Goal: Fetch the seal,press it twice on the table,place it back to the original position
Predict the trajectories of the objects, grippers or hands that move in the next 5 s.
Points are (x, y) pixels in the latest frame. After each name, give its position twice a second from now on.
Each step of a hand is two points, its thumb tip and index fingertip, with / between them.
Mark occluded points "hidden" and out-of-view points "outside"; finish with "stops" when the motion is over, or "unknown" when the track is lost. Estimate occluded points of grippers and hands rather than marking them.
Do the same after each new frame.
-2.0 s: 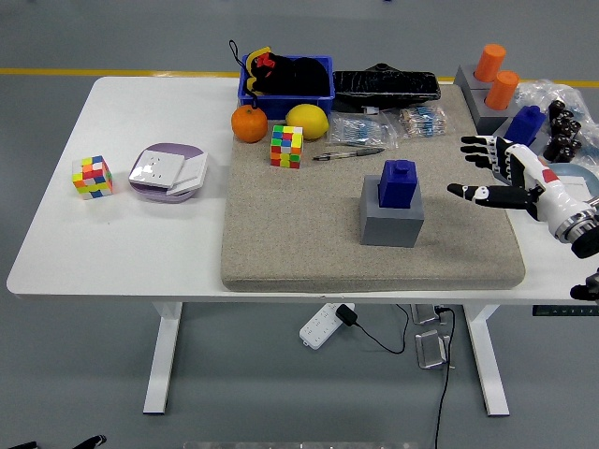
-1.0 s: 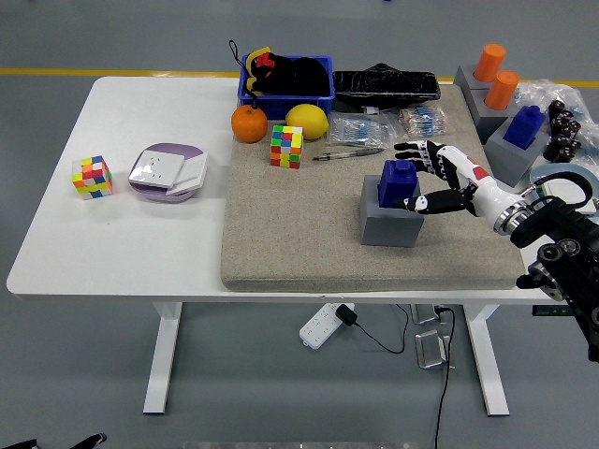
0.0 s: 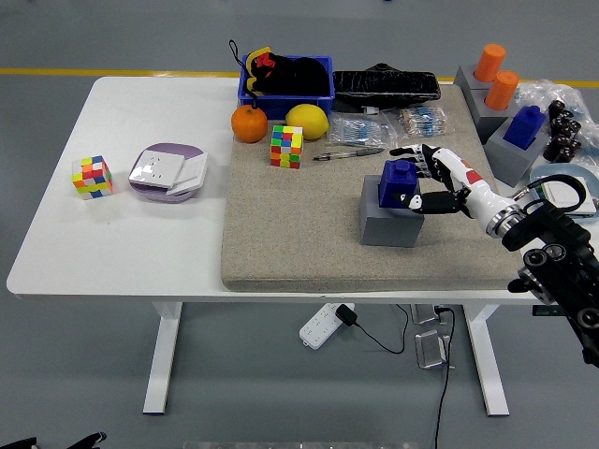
blue block-shaped seal: (397, 185) (399, 181) (409, 164) (454, 152) (473, 195) (457, 219) (455, 225) (451, 186) (409, 162) (391, 172) (398, 177)
right robot hand: (394, 195)/(390, 152) (396, 189)/(393, 152) (406, 171)/(404, 133) (449, 159)/(451, 120) (469, 200)/(470, 165) (452, 224)/(454, 190) (449, 229)/(452, 196) (446, 193)/(448, 156) (405, 170)/(405, 130) (386, 180)/(384, 142) (394, 183)/(390, 146)

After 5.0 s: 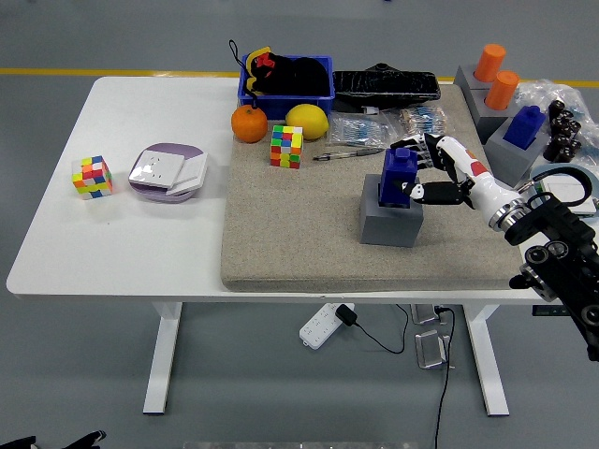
robot's right hand: (395, 173) (398, 177) (396, 177) (394, 181) (388, 179) (385, 181) (393, 182) (390, 176) (389, 175) (397, 177) (390, 171)

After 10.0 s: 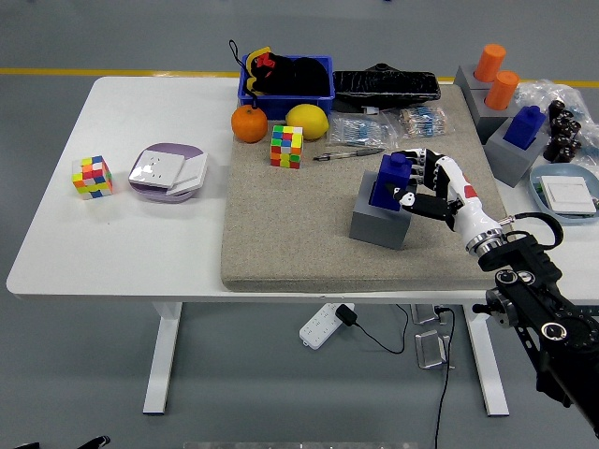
right robot hand: (387, 186)/(391, 154) (378, 191)/(384, 156) (373, 197)/(383, 151) (375, 209)/(386, 150) (427, 214)/(443, 157) (500, 212)/(526, 161) (547, 207)/(581, 159) (568, 203)/(597, 157) (576, 201)/(597, 155) (580, 197)/(597, 152) (581, 197)/(597, 152)
left robot hand: (38, 445)/(109, 439) (38, 445)/(109, 439) (38, 444)/(109, 438) (38, 444)/(109, 438) (37, 443)/(108, 436) (35, 441)/(105, 433) (33, 439)/(103, 431) stops

